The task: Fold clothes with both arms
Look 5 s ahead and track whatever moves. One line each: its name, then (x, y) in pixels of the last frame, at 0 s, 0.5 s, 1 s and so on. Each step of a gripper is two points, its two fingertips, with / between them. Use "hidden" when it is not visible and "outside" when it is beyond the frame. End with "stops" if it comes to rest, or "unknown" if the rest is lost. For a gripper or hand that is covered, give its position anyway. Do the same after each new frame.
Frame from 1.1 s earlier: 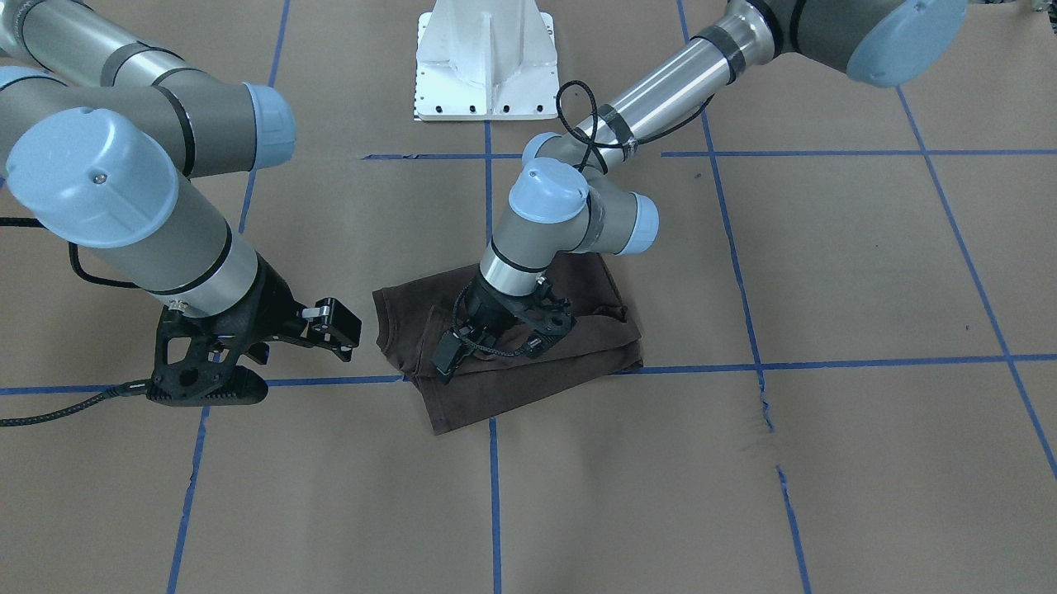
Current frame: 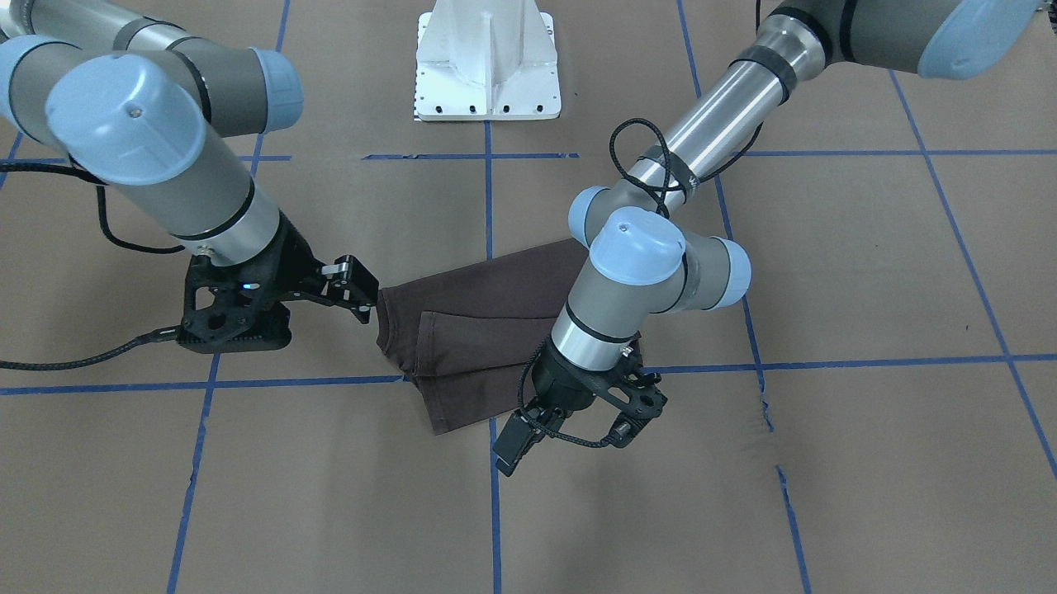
robot's left gripper: (545, 435)/(504, 468) (659, 417)/(619, 449) (781, 396)/(738, 422) (807, 390)/(763, 413) (804, 390)/(760, 413) (802, 390)/(757, 413) (799, 389)/(755, 411) (796, 386)/(753, 409) stops
robot's right gripper: (366, 318)/(293, 323) (440, 316)/(374, 305) (501, 358)/(445, 335) (513, 355)/(466, 330) (485, 362)/(456, 328) (469, 357)/(447, 322) (464, 346)/(446, 315) (460, 329)/(458, 325) (459, 327)/(458, 326) (464, 340)/(447, 312) (461, 339)/(443, 309)

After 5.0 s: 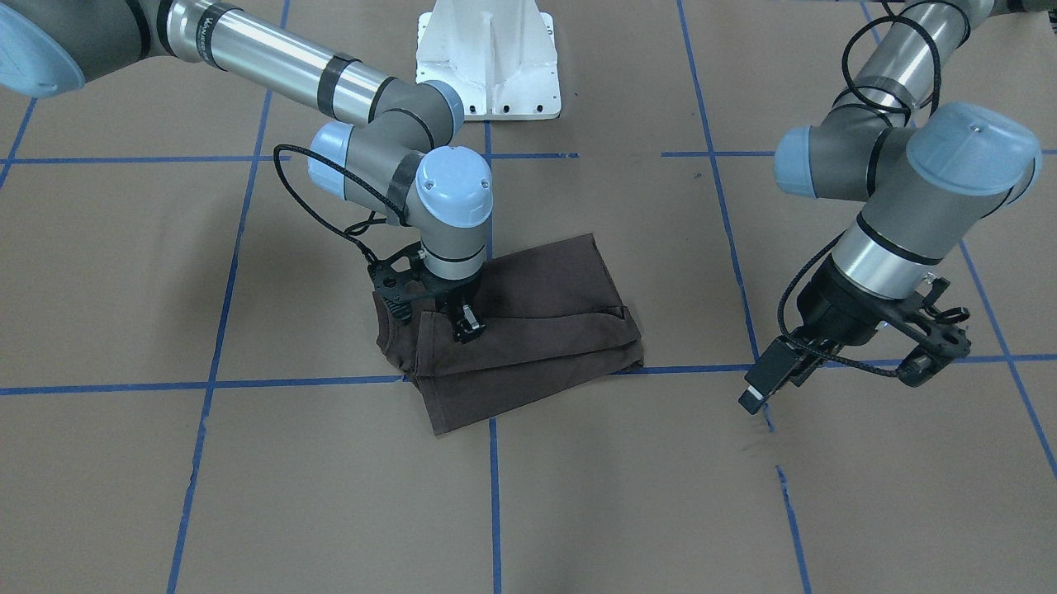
robot's left gripper: (789, 383)/(747, 407) (787, 382)/(745, 406) (786, 382)/(744, 406) (786, 382)/(744, 406) (786, 381)/(744, 405) (787, 373)/(745, 395) (848, 347)/(801, 359) (1007, 326)/(946, 325) outside outside outside
robot's right gripper: (461, 339)/(443, 309) (451, 328)/(451, 327) (444, 347)/(444, 347) (456, 397)/(456, 397) (484, 446)/(470, 428) (437, 483)/(396, 435) (241, 476)/(184, 440) (14, 442)/outside outside outside outside

